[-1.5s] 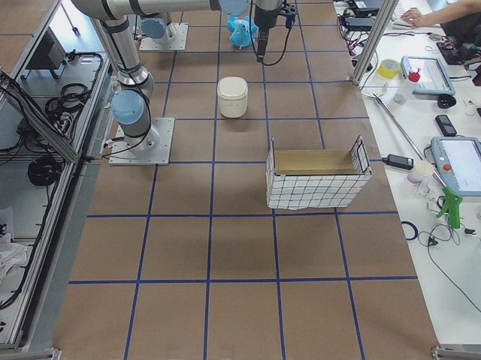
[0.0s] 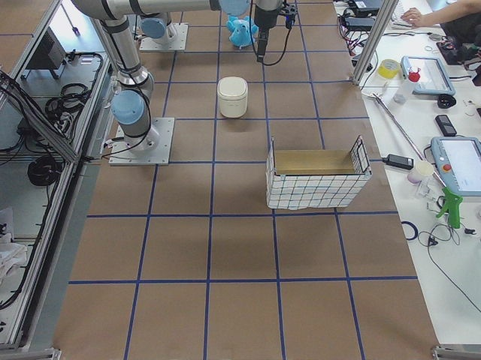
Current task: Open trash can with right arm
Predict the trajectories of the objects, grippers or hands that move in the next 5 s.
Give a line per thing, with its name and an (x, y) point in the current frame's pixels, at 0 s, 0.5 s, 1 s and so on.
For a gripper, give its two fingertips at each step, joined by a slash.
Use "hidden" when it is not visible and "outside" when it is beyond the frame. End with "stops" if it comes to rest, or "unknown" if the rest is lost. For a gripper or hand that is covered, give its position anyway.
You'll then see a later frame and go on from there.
black robot gripper: (259, 62)/(260, 61) (255, 60)/(256, 59) (242, 66)/(244, 65) (236, 73)/(238, 72) (236, 82)/(238, 80) (235, 85)/(236, 84) (233, 88)/(235, 87) (234, 84)/(235, 83) (238, 65)/(239, 63) (247, 56)/(249, 54) (253, 57)/(254, 56)

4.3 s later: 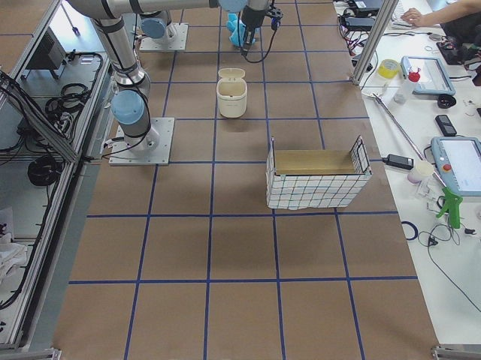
black robot gripper: (244, 56)/(246, 54) (252, 57)/(253, 55) (256, 58)/(257, 57) (260, 60)/(261, 59) (262, 62)/(263, 61) (263, 65)/(264, 64) (263, 68)/(264, 66) stops

